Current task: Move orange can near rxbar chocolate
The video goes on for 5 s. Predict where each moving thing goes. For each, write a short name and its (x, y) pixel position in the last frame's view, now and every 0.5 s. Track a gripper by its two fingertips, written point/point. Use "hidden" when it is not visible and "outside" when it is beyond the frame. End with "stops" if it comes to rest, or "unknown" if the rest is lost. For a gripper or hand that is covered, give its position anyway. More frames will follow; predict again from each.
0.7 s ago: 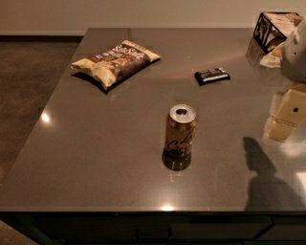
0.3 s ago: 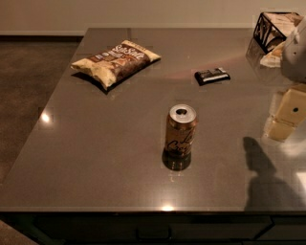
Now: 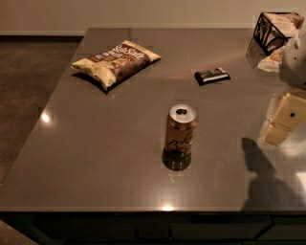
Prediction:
orange LaCroix can: (181, 131) (181, 131) (181, 131) (181, 131) (181, 131) (181, 131) (181, 130) (183, 125) (192, 108) (203, 89) (208, 80)
robot gripper: (265, 145)/(259, 66) (236, 154)/(238, 79) (212, 157)/(220, 86) (190, 157)/(203, 89) (173, 161)/(188, 91) (172, 154)/(187, 91) (173, 143)/(183, 100) (176, 130)/(181, 104) (185, 111)/(191, 87) (195, 90)/(202, 70) (200, 79)/(206, 61)

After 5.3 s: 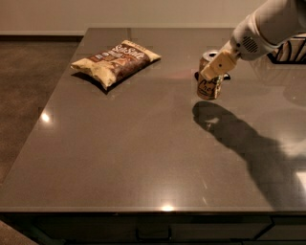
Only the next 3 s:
orange LaCroix can: (211, 75) (213, 72) (214, 70) (214, 71) (217, 71) (219, 72) (220, 73)
robot gripper: (202, 74)/(208, 57) (204, 71)/(210, 55) (206, 68)/(210, 55) (207, 68)/(212, 55) (210, 68)/(215, 56) (210, 73)/(221, 54) (209, 77)/(227, 52)

